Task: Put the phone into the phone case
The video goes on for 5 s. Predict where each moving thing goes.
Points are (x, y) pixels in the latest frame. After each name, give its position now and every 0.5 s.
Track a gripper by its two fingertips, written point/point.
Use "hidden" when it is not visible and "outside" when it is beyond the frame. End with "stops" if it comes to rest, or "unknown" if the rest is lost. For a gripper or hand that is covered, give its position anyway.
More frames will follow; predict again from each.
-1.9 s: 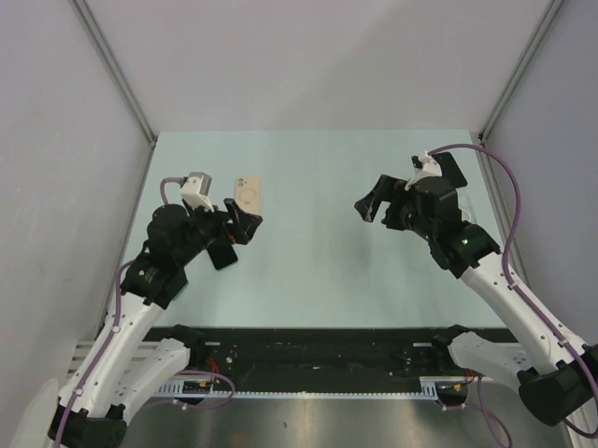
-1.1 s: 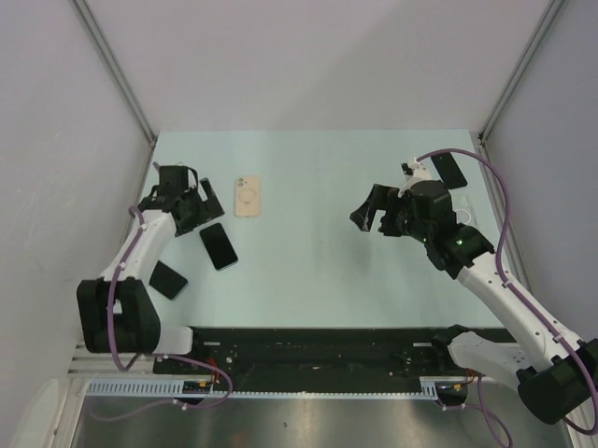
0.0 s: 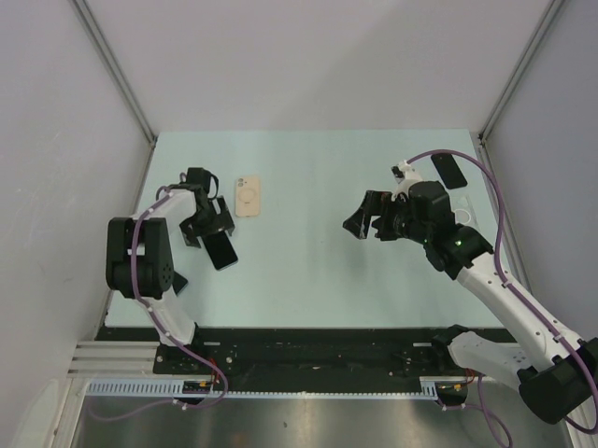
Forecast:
black phone: (219, 246) (226, 249) (250, 259) (270, 265) (275, 266) (277, 265) (294, 257) (340, 233) (382, 212) stops
robot's left gripper: (201, 246)/(229, 235) (205, 247)/(229, 239) (234, 255)/(254, 248) (265, 262)/(283, 254) (267, 263)/(285, 255) (256, 260)/(281, 249) (187, 233)/(207, 211) (195, 233)/(217, 215) (205, 235)/(229, 220) (227, 190)/(256, 186) (234, 205)/(262, 207)
robot's right gripper: (345, 224)/(371, 223) (345, 226)/(371, 225) (324, 250)/(346, 251) (288, 271)/(302, 273) (285, 271)/(286, 271) (287, 271)/(287, 271) (296, 272)/(296, 272) (342, 242)/(342, 242) (387, 225)/(387, 225) stops

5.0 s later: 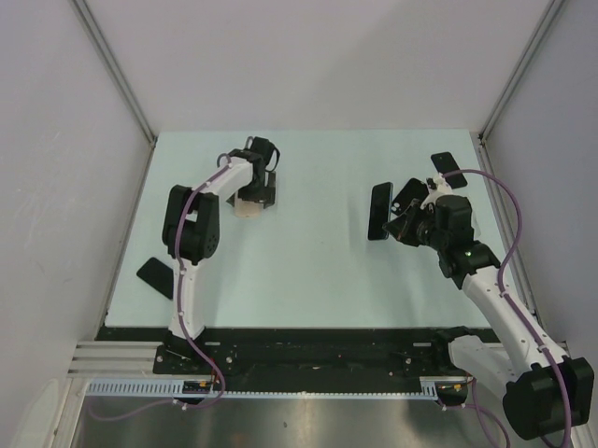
black phone: (380, 211) (380, 212) (380, 213) (379, 215) (378, 216) (378, 214) (378, 213) (378, 213) (369, 217) (334, 237) (313, 243)
beige phone case: (248, 196) (247, 196) (250, 198) (248, 198) (247, 197) (247, 197) (247, 197) (264, 209) (289, 230) (297, 237) (291, 245)
robot's left gripper: (235, 205)/(263, 207) (233, 207)/(260, 208) (248, 219)/(265, 217) (239, 207)/(266, 202) (229, 201)/(257, 201) (231, 201)/(258, 202) (234, 205)/(259, 205) (243, 210)/(263, 209) (287, 247)/(297, 234) (294, 251)/(299, 235) (290, 259)/(297, 244)
robot's right gripper: (387, 225)/(387, 225) (386, 226)/(386, 226) (387, 228)/(387, 228) (386, 229)/(386, 229) (385, 230)/(385, 230) (385, 229)/(385, 229) (384, 229)/(384, 229) (385, 228)/(385, 228) (382, 230)/(382, 230) (343, 251)/(343, 251) (316, 256)/(316, 256)

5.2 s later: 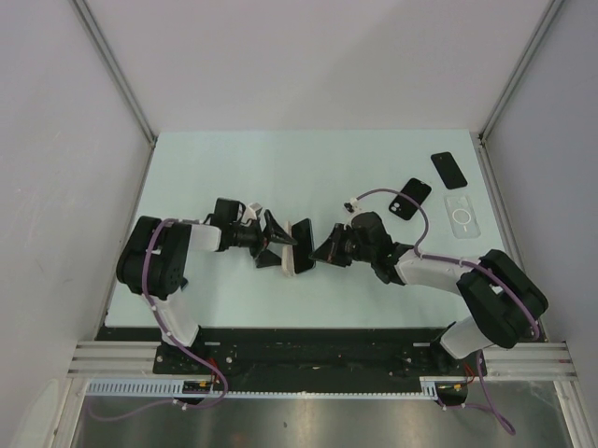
beige phone case: (288, 249) (275, 253) (275, 253) (283, 253) (293, 253) stops
robot's left gripper: (285, 261)/(296, 243) (258, 248)/(278, 233) (251, 249)/(255, 248) (271, 259)/(275, 257) (272, 258)/(278, 255) (270, 255)/(277, 252) (265, 254)/(274, 250) (267, 251)/(281, 244) (266, 246)/(268, 245) (271, 240)/(272, 240) (278, 239)/(279, 239)
robot's right gripper: (311, 256)/(311, 256) (306, 260)/(306, 260) (303, 262)/(303, 262) (304, 260)/(304, 260) (309, 260)/(309, 260) (303, 260)/(303, 260) (303, 259)/(303, 259) (305, 263)/(312, 264) (318, 245)/(318, 245) (314, 238)/(314, 238) (307, 237)/(307, 237)

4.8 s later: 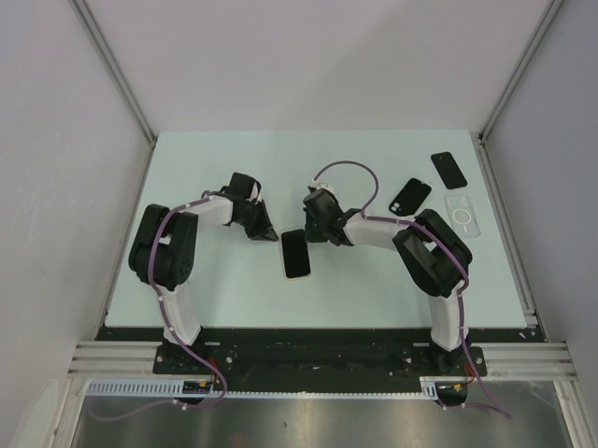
black phone: (296, 254) (296, 254) (297, 254) (298, 255) (298, 255) (298, 255) (300, 256) (301, 257) (302, 258) (303, 246) (300, 237)
beige phone case: (296, 254) (296, 254) (297, 254) (298, 255) (298, 255) (298, 255) (300, 256) (301, 258) (302, 259) (303, 247) (300, 237)
robot's left gripper: (278, 239)/(278, 239) (279, 239)/(280, 239) (279, 239)/(281, 238) (274, 246)/(284, 242) (278, 251)/(290, 245) (285, 256)/(293, 252) (290, 260)/(295, 257) (290, 262)/(295, 258) (289, 263)/(295, 259) (279, 257)/(296, 248) (291, 247)/(301, 242)
robot's right gripper: (307, 237)/(307, 237) (308, 236)/(308, 236) (310, 235)/(310, 235) (317, 244)/(324, 244) (306, 258)/(321, 260) (297, 255)/(312, 258) (297, 246)/(305, 252) (306, 251)/(306, 252) (307, 254)/(309, 255) (310, 247)/(310, 247) (308, 232)/(308, 232)

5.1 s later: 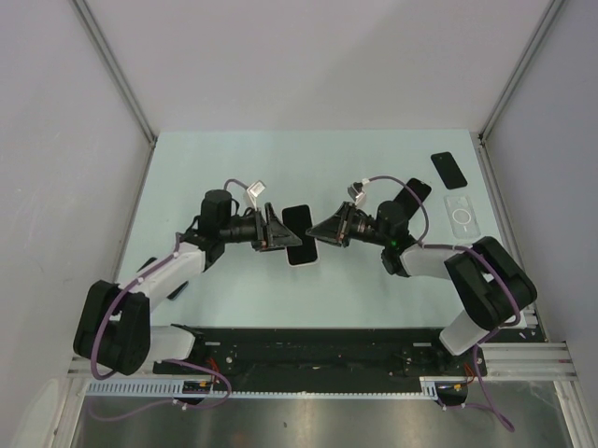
black phone: (300, 235) (301, 242) (308, 254) (312, 262) (312, 262) (313, 262) (312, 253) (311, 241) stops
beige phone case: (300, 235) (301, 243) (308, 254) (312, 263) (312, 263) (313, 263) (312, 254) (311, 242) stops
robot's left gripper: (293, 245)/(301, 242) (299, 248)/(300, 247) (310, 267)/(311, 267) (310, 270)/(311, 270) (310, 270)/(310, 270) (310, 270)/(311, 270) (308, 256)/(309, 256) (309, 244)/(310, 244) stops
robot's right gripper: (307, 232)/(307, 232) (307, 233)/(309, 235) (319, 228)/(322, 229) (323, 233)/(325, 233) (323, 233)/(323, 233) (325, 234)/(325, 234) (324, 260)/(327, 260) (320, 277)/(320, 277) (319, 272)/(318, 274) (320, 267)/(320, 267) (322, 265)/(323, 265)

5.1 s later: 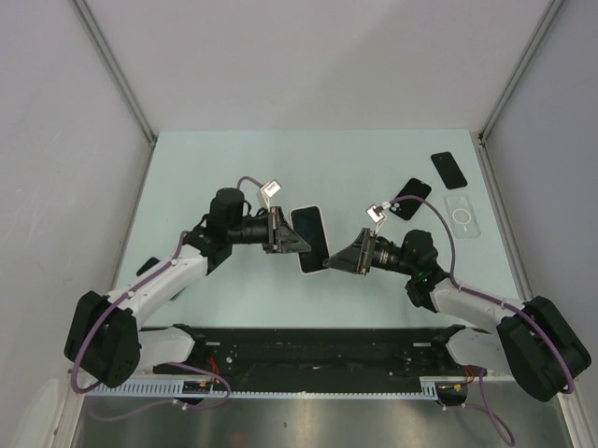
black phone: (310, 240) (309, 242) (312, 238) (317, 231) (325, 226) (329, 227) stops
beige phone case: (310, 240) (309, 242) (312, 238) (317, 231) (325, 227) (329, 228) stops
robot's left gripper: (309, 248)/(310, 248) (308, 251)/(309, 250) (307, 252)/(310, 251) (269, 250)/(290, 244) (235, 250)/(262, 246) (208, 252)/(236, 242) (175, 262)/(199, 242) (159, 277)/(178, 251) (160, 293)/(178, 267) (152, 297)/(169, 270) (160, 298)/(176, 273)
robot's right gripper: (324, 261)/(326, 261) (321, 255)/(322, 255) (321, 251)/(321, 251) (331, 235)/(331, 235) (334, 232)/(334, 232) (338, 231)/(344, 235) (347, 222)/(368, 230) (342, 230)/(364, 234) (340, 231)/(361, 234) (341, 231)/(361, 233) (344, 226)/(364, 228)

